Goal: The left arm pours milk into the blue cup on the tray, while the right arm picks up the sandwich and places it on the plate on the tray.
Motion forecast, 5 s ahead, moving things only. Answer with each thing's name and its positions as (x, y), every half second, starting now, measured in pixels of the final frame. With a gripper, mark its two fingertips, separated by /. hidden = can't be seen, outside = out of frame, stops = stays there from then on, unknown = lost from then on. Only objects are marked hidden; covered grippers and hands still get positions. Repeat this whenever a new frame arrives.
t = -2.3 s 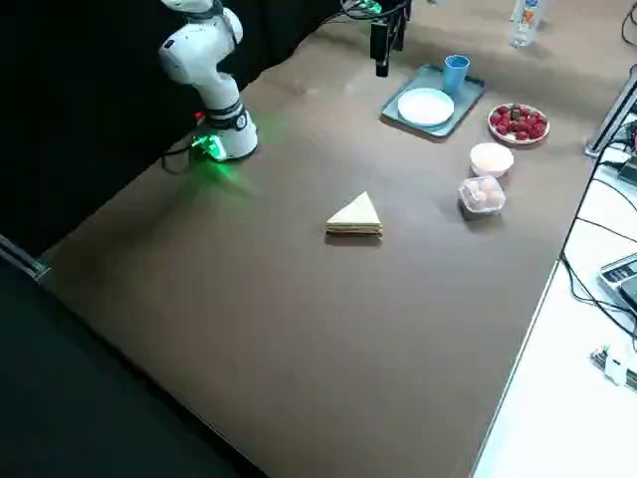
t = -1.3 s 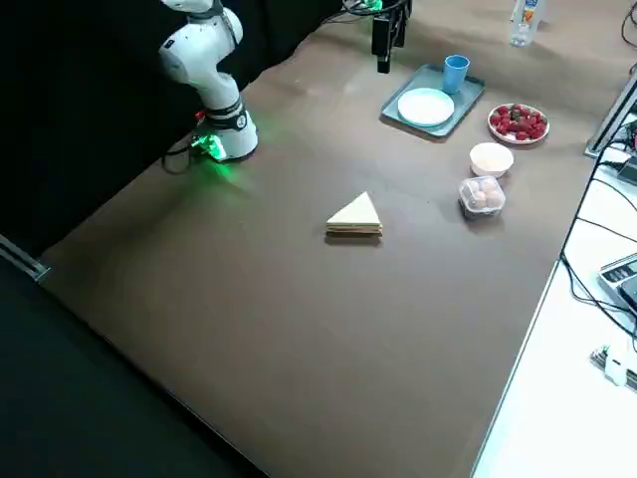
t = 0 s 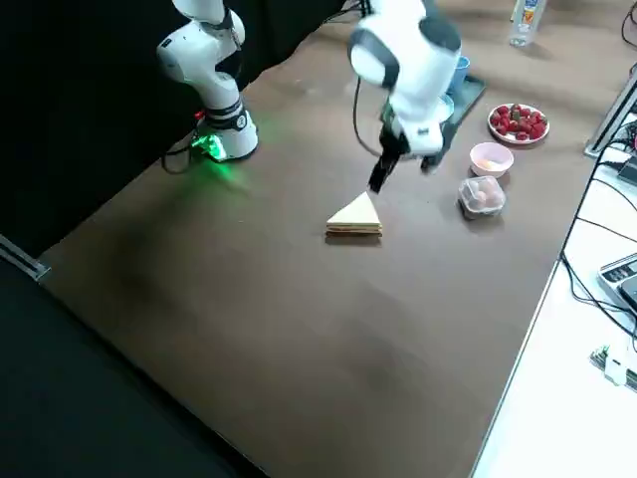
triangular sandwich: (355, 216) (355, 216) (355, 216) (355, 216) (354, 215) (358, 205) (363, 193) (373, 172) (404, 118) (426, 99) (432, 102)
robot's right gripper: (375, 195)/(391, 168) (366, 223)/(381, 197) (366, 230)/(381, 206) (360, 228)/(375, 204) (358, 225)/(371, 203) (356, 216)/(363, 204) (358, 210)/(361, 205) (375, 172)/(378, 168) (408, 112)/(411, 109) (433, 94)/(436, 92) (437, 97)/(440, 95)

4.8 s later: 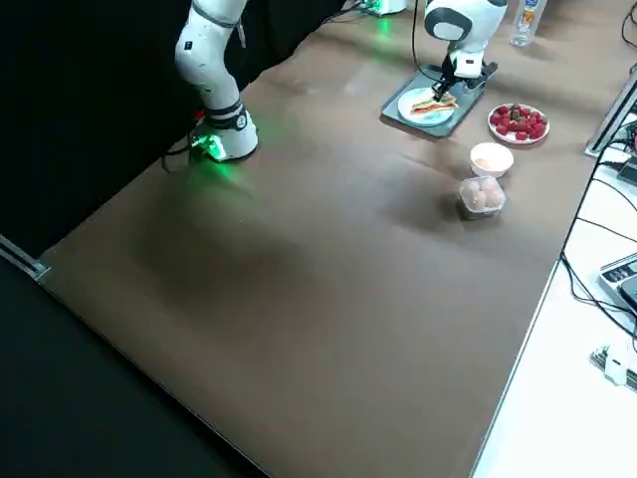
white and blue milk carton: (527, 9) hidden hidden hidden hidden hidden (489, 23) (483, 32) (483, 33) (484, 34) hidden
robot's left gripper: outside outside outside outside outside (485, 18)/(498, 22) (481, 33)/(493, 36) (477, 40)/(490, 43) (478, 42)/(490, 46) (477, 43)/(489, 46) (483, 38)/(495, 41)
robot's right gripper: (438, 97)/(441, 95) (435, 97)/(437, 95) (432, 99)/(445, 88) (438, 86)/(451, 73) (430, 90)/(444, 71) (390, 48)/(411, 25) (389, 40)/(410, 18) (388, 45)/(410, 24) (381, 50)/(403, 29) (382, 43)/(405, 23) (381, 44)/(404, 24)

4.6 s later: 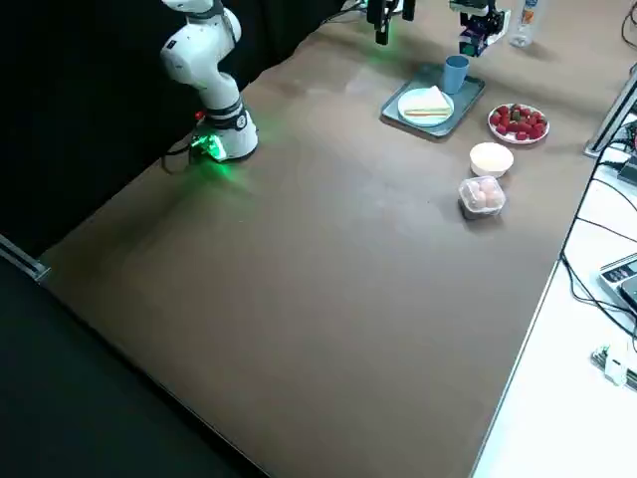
white and blue milk carton: (484, 34) hidden hidden hidden hidden hidden hidden (518, 1) (517, 3) stops
robot's left gripper: (477, 43)/(489, 46) (486, 31)/(498, 35) outside outside outside outside outside outside outside outside outside

